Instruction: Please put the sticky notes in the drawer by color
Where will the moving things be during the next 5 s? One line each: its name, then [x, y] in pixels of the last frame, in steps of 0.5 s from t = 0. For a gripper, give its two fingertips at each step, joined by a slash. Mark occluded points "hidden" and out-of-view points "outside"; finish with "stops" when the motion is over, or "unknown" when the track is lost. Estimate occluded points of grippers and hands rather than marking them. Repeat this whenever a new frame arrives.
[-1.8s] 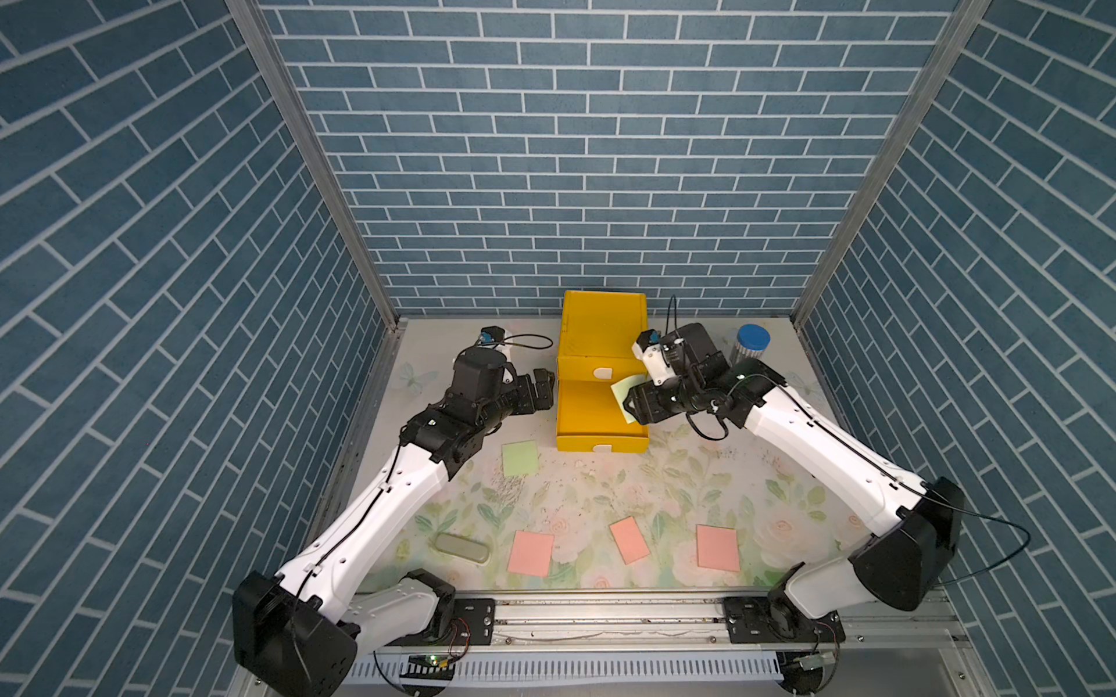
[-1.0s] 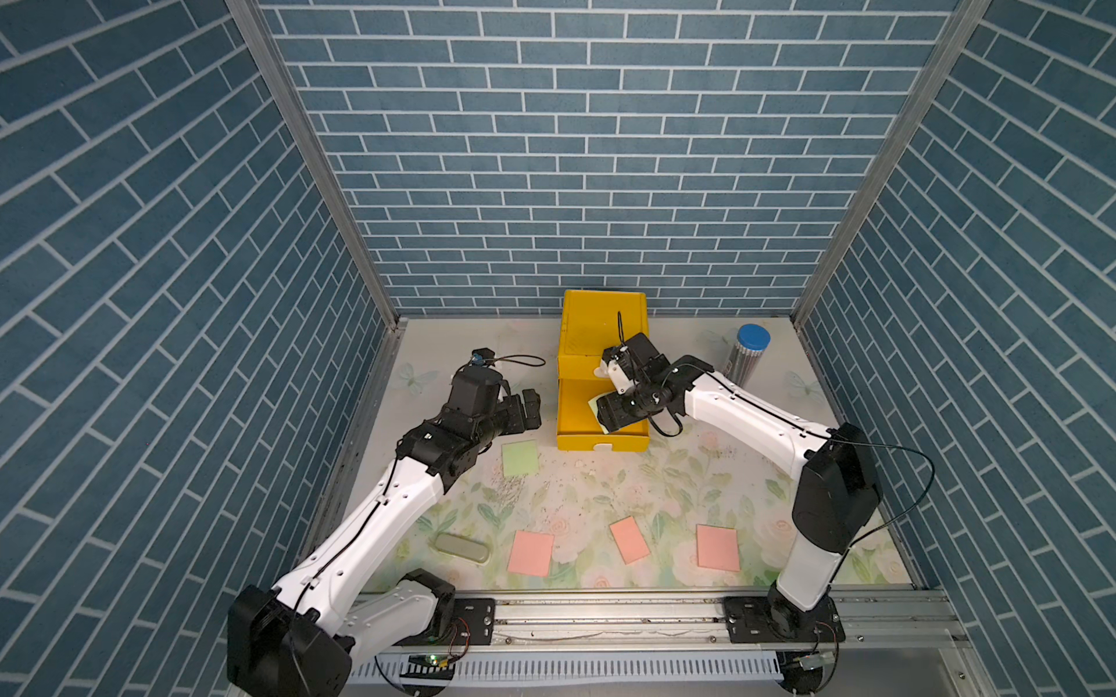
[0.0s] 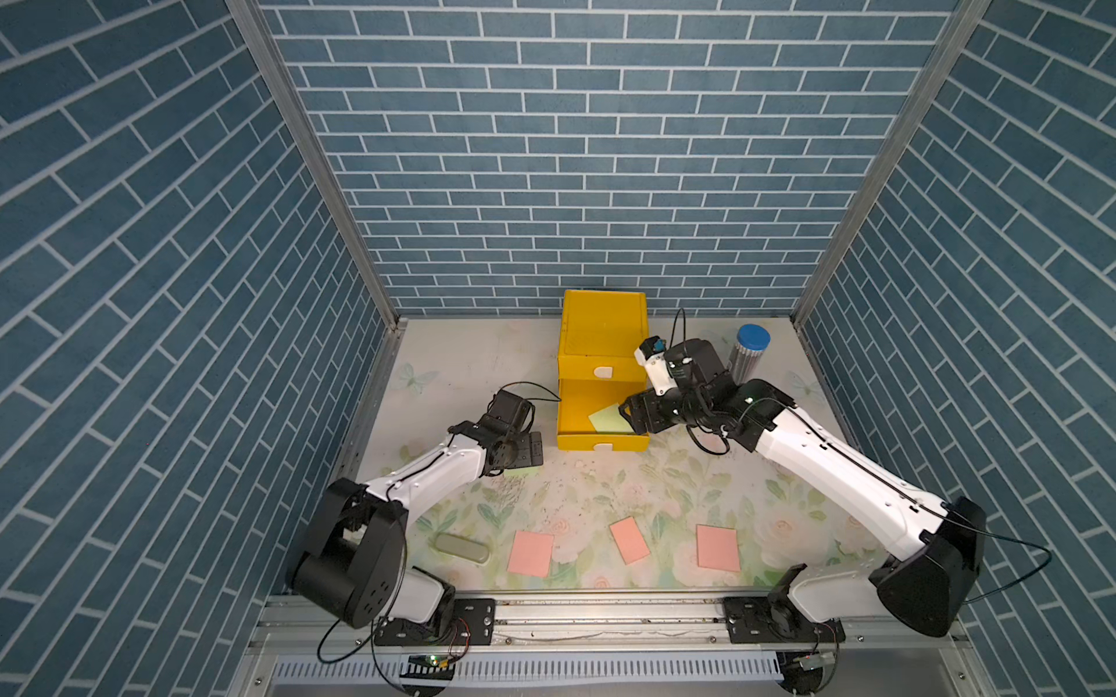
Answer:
green sticky note pad: [520, 458] [520, 458] [520, 458] [520, 458] [520, 458] [520, 458] hidden hidden hidden [584, 416] [590, 418]
robot's left gripper: [493, 456]/[535, 451] [498, 456]/[539, 452] [495, 459]/[535, 458] [499, 460]/[534, 459] [501, 457]/[537, 456] [504, 455]/[535, 454] [500, 460]/[532, 459] [499, 440]/[532, 439] [522, 403]/[558, 402] [565, 401]/[599, 406] [574, 402]/[608, 408]
robot's right gripper: [621, 409]/[653, 397] [637, 426]/[673, 412] [650, 426]/[687, 413] [650, 422]/[687, 410] [650, 424]/[687, 412] [652, 422]/[690, 410] [652, 425]/[689, 412] [652, 426]/[689, 414] [654, 432]/[690, 420] [661, 436]/[696, 425] [662, 440]/[697, 429]

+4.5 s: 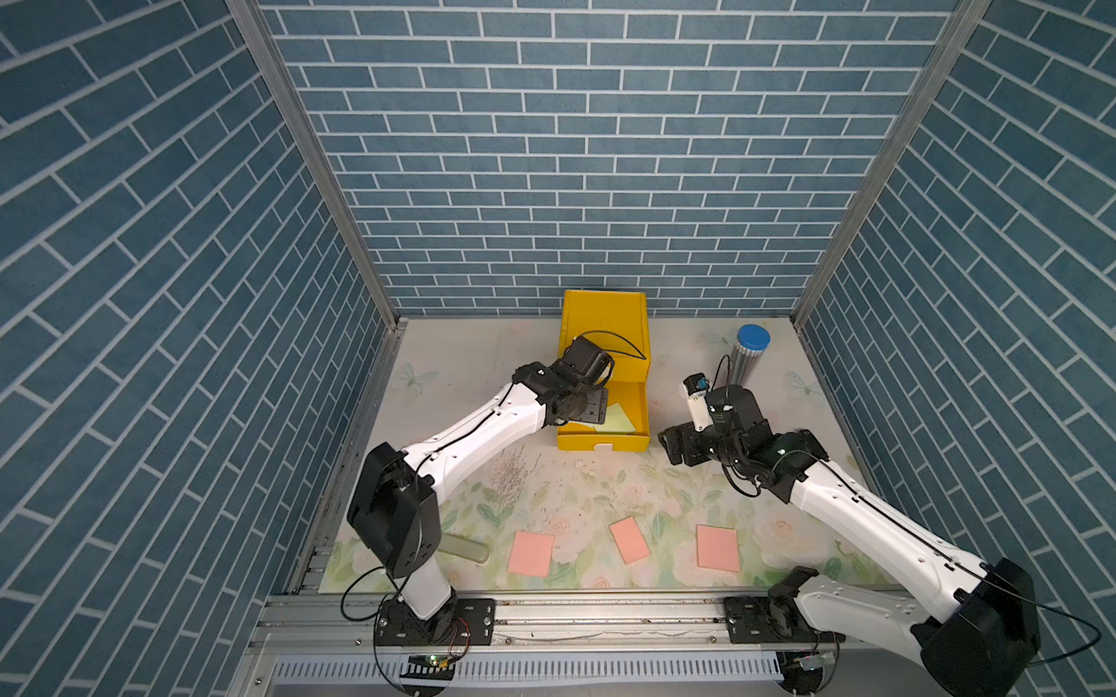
yellow drawer with white handle: [603, 416] [603, 416] [603, 416] [603, 416] [603, 416] [603, 415] [603, 390] [603, 375] stops
robot's left gripper: [565, 401]/[599, 406] [574, 402]/[608, 408] [574, 402]/[610, 409] [577, 400]/[615, 407] [542, 302]/[588, 299] [551, 332]/[586, 332] [552, 338]/[584, 337] stops
robot's right gripper: [661, 436]/[696, 425] [662, 440]/[697, 429] [658, 440]/[692, 429] [656, 439]/[688, 428] [613, 464]/[634, 445] [589, 473]/[608, 454] [582, 429]/[606, 408] [584, 404]/[609, 383] [575, 420]/[595, 398] [572, 414]/[593, 391] [610, 442]/[621, 404]

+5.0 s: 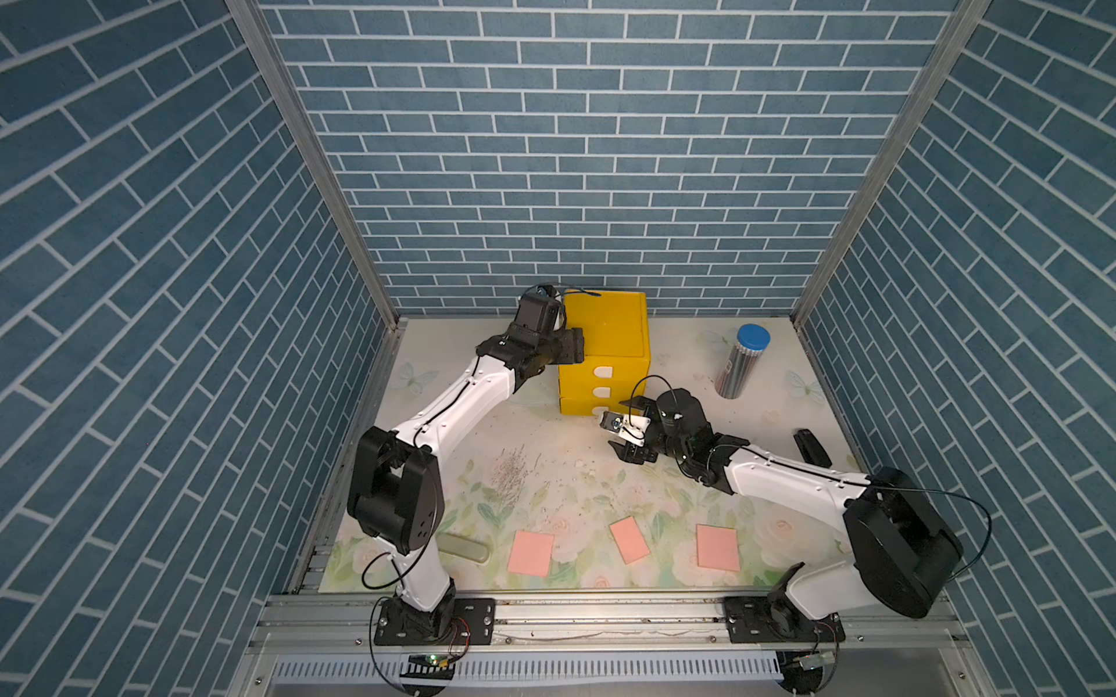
yellow drawer with white handle: [602, 390] [602, 390] [602, 390] [600, 404] [600, 431] stops
robot's left gripper: [550, 342]/[583, 342] [549, 344]/[582, 343] [549, 344]/[582, 343] [549, 344]/[582, 344] [549, 344]/[582, 344] [545, 346]/[586, 345] [520, 327]/[567, 324] [513, 477]/[559, 481] [510, 539]/[558, 544] [508, 550]/[555, 555] [515, 553]/[556, 561]
robot's right gripper: [610, 442]/[621, 404] [599, 436]/[603, 401] [600, 439]/[601, 407] [599, 447]/[599, 419] [602, 491]/[601, 462] [598, 496]/[599, 461] [596, 454]/[608, 422] [619, 427]/[645, 398] [621, 440]/[646, 412] stops

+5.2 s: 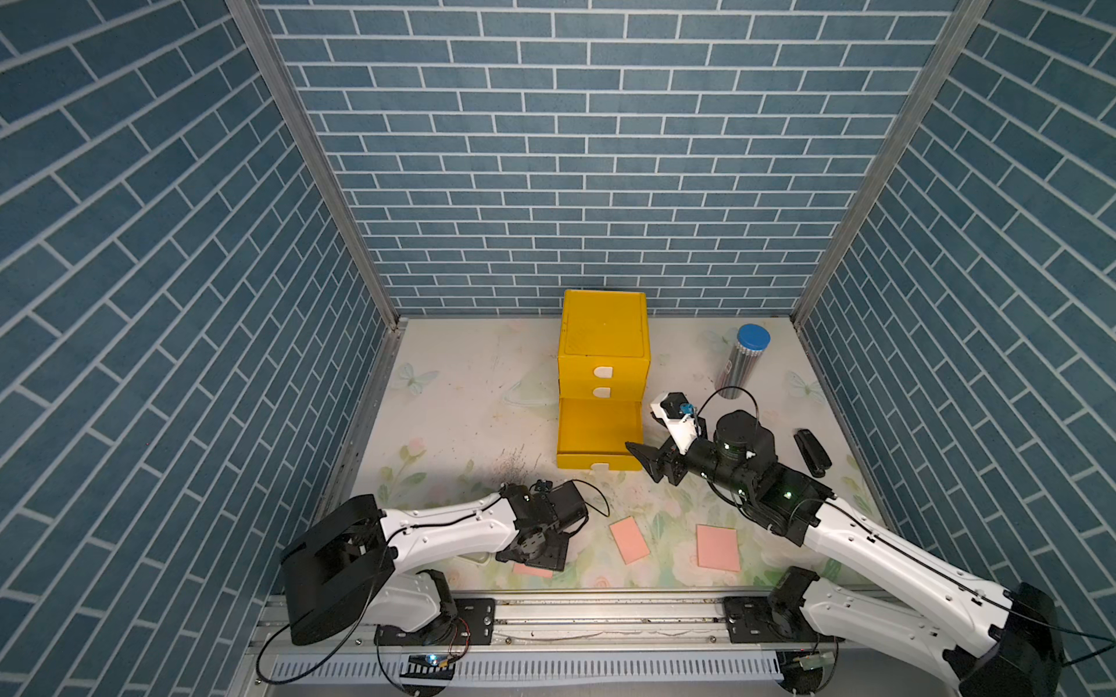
square pink sticky note pad: [535, 556] [548, 544] [571, 490] [584, 439] [583, 439] [581, 439] [581, 439] [581, 439] hidden hidden [581, 439]
robot's left gripper: [518, 554]/[557, 561] [529, 540]/[566, 547] [553, 499]/[590, 506] [570, 424]/[606, 431] [567, 431]/[602, 441] [570, 428]/[610, 438] [575, 400]/[621, 407] [549, 420]/[596, 425] [547, 422]/[593, 427] [538, 426]/[585, 429] [509, 438]/[554, 434]
robot's right gripper: [627, 443]/[653, 415] [628, 447]/[653, 419] [656, 444]/[687, 427] [668, 446]/[699, 433] [672, 451]/[703, 438] [657, 470]/[687, 456] [607, 539]/[643, 516] [616, 555]/[649, 534] [619, 548]/[641, 534] [618, 539]/[638, 525] [594, 469]/[615, 456]

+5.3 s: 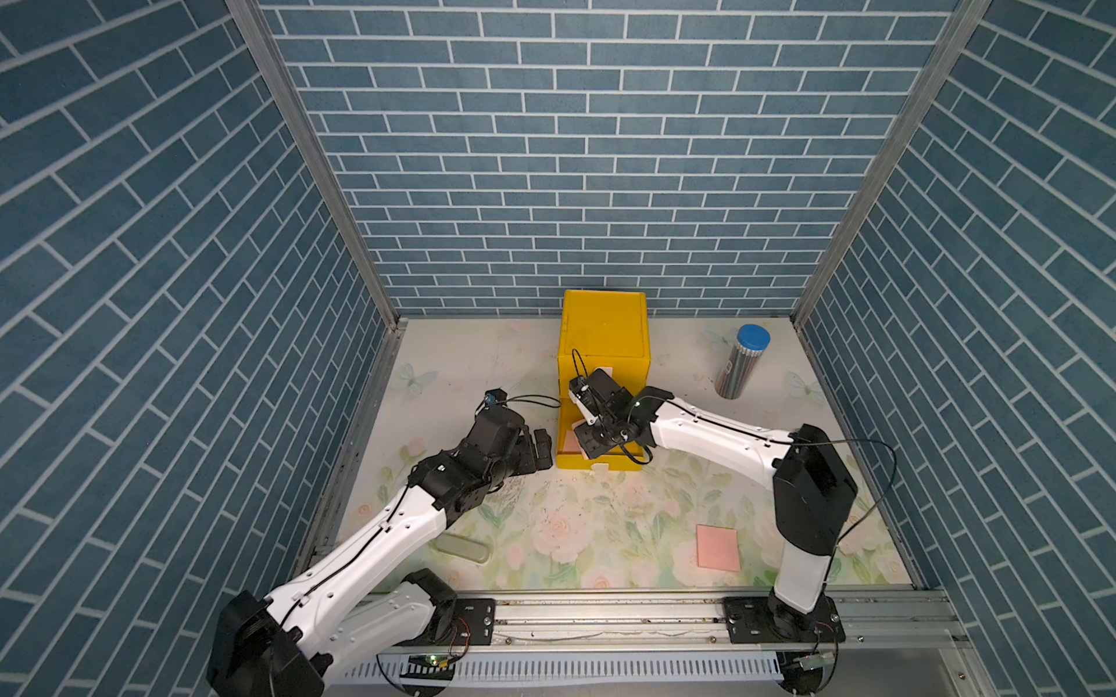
square pink sticky note pad: [717, 547] [717, 547] [717, 547] [717, 547] [717, 547] [700, 525] [672, 488] [644, 450] [620, 437] stops
robot's left gripper: [506, 447]/[550, 440] [514, 451]/[557, 444] [530, 450]/[573, 447] [562, 433]/[604, 438] [574, 435]/[614, 445] [576, 436]/[615, 446] [573, 435]/[613, 445] [549, 426]/[591, 430] [540, 418]/[583, 421] [544, 405]/[587, 407] [533, 324]/[574, 318]
robot's right gripper: [580, 443]/[599, 431] [582, 438]/[603, 425] [591, 441]/[620, 424] [659, 501]/[704, 493] [695, 545]/[744, 549] [694, 548]/[734, 554] [694, 545]/[730, 549] [642, 459]/[676, 459] [599, 434]/[630, 427] stops

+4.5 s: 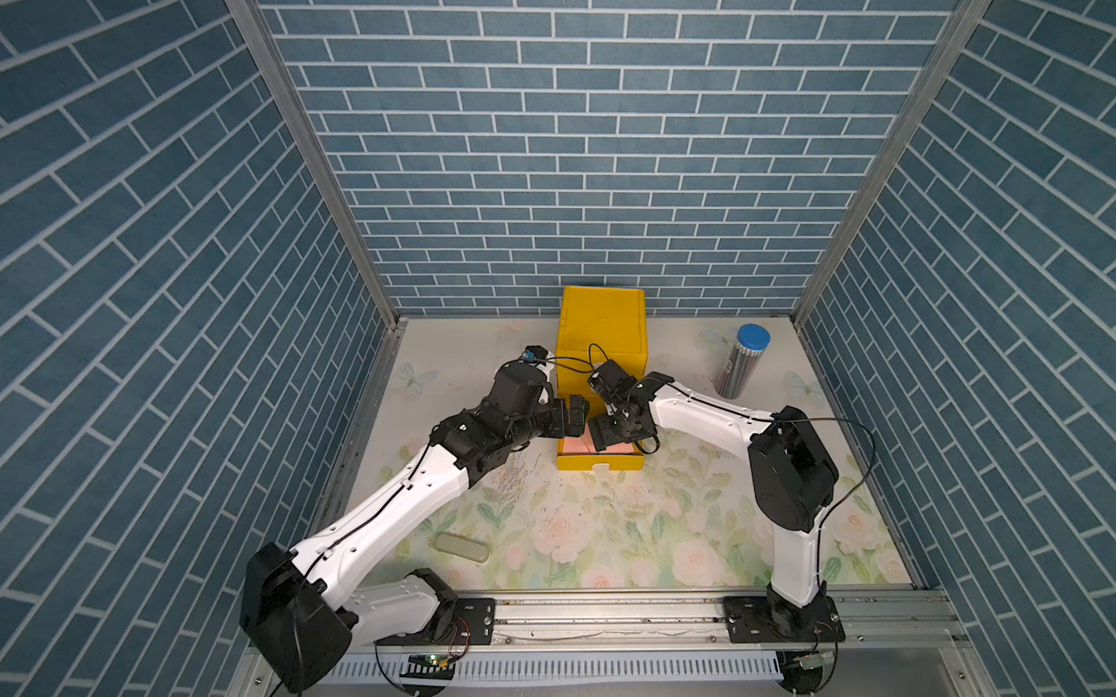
yellow drawer with white handle: [600, 436] [600, 436] [600, 436] [598, 416] [598, 392] stops
robot's left gripper: [544, 403]/[588, 405] [535, 318]/[574, 312] [553, 312]/[578, 311] [559, 335]/[580, 335] [558, 339]/[579, 338] [551, 343]/[580, 343] [468, 339]/[519, 340] [434, 420]/[480, 418] [422, 411]/[469, 408] [420, 412]/[466, 408] [433, 403]/[477, 400]
robot's right gripper: [598, 441]/[633, 431] [601, 438]/[634, 429] [575, 500]/[594, 486] [577, 470]/[596, 453] [585, 432]/[606, 413] [579, 423]/[603, 402] [631, 389]/[673, 362] [719, 428]/[765, 422] [746, 415]/[795, 418] [753, 419]/[802, 424] [741, 405]/[787, 408]

